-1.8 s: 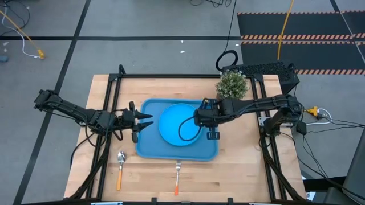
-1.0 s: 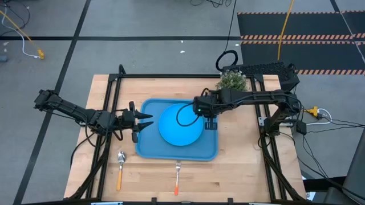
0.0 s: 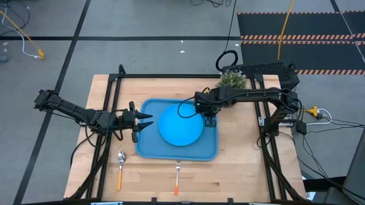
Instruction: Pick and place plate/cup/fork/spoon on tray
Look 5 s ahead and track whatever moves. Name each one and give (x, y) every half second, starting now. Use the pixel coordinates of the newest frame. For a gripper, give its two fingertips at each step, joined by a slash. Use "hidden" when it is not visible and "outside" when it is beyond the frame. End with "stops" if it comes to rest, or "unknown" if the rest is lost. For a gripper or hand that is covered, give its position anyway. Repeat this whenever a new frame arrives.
robot's right gripper: (206, 112)/(206, 112) (205, 113)/(205, 113) (205, 114)/(206, 111) (200, 124)/(201, 119) (193, 142)/(193, 137) (191, 142)/(191, 137) (190, 143)/(189, 138) (189, 142)/(189, 138) (187, 143)/(187, 138) (189, 143)/(189, 138) (189, 144)/(189, 142)

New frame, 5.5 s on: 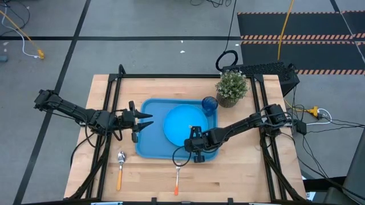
round blue plate: (185, 126) (186, 128) (185, 131) (185, 133) stops
robot's right gripper: (190, 146)/(190, 146) (190, 148)/(190, 148) (191, 152)/(191, 151) (191, 153)/(191, 153) (192, 156)/(192, 155) (192, 156)/(192, 155) (193, 157)/(192, 154) (191, 156)/(190, 153) (188, 146)/(188, 142) (191, 126)/(192, 122) (200, 119)/(201, 114)

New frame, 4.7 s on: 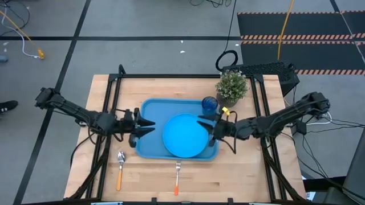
robot's left gripper: (155, 124)/(155, 129) (152, 118)/(152, 124) (155, 120)/(156, 125) (156, 134)/(159, 138) (165, 153)/(170, 155) (176, 170)/(179, 171) (178, 171)/(181, 172) (173, 174)/(176, 174) (175, 173)/(178, 173) (178, 175)/(181, 176) (174, 174)/(176, 175)
robot's right gripper: (197, 120)/(198, 115) (200, 120)/(201, 115) (200, 121)/(201, 116) (200, 119)/(202, 115) (209, 102)/(212, 99) (218, 104)/(221, 101) (221, 108)/(224, 105) (220, 112)/(224, 107) stops

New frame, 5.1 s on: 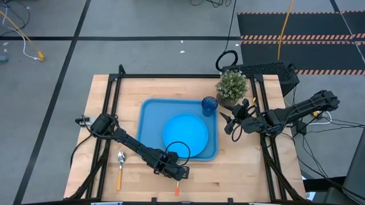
fork with red-orange handle: (178, 178) (172, 182) (168, 181) (159, 164) (153, 137) (156, 126) stops
robot's left gripper: (173, 174)/(176, 175) (168, 180)/(169, 180) (164, 180)/(165, 180) (156, 164)/(156, 164) (154, 133)/(154, 133) (155, 123)/(156, 123) (157, 126)/(157, 126) (157, 128)/(158, 128) (157, 126)/(158, 126) stops
robot's right gripper: (220, 112)/(224, 107) (220, 112)/(224, 107) (220, 113)/(223, 108) (220, 113)/(223, 107) (219, 114)/(223, 108) (220, 119)/(223, 113) stops

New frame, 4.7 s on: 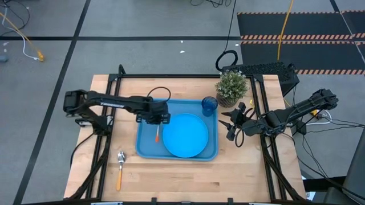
robot's left gripper: (158, 123)/(159, 123) (153, 133)/(154, 133) (135, 162)/(136, 163) (152, 161)/(153, 161) (128, 173)/(128, 173) (122, 174)/(122, 175) (135, 166)/(136, 166) (121, 170)/(126, 171) (113, 164)/(121, 166) (116, 168)/(123, 169) (119, 170)/(120, 171)
robot's right gripper: (219, 120)/(222, 114) (219, 120)/(222, 114) (219, 120)/(222, 114) (219, 120)/(222, 114) (219, 120)/(222, 114) (219, 120)/(222, 114) (218, 120)/(221, 114) (218, 114)/(221, 108) (224, 107)/(228, 100) stops

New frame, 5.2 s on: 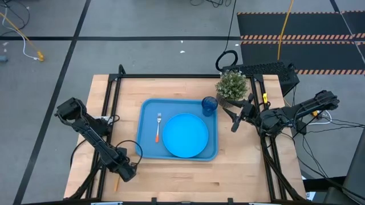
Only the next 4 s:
spoon with light orange handle: (120, 171) (120, 172) (119, 172) (120, 172) (122, 173) (122, 173) (122, 171) (131, 160) (144, 138)
robot's left gripper: (118, 171)/(119, 171) (123, 168)/(123, 168) (116, 167)/(122, 168) (118, 169)/(125, 170) (118, 169)/(124, 169) (120, 169)/(121, 169) (121, 170)/(122, 170) (129, 161)/(129, 161) (148, 135)/(148, 135)

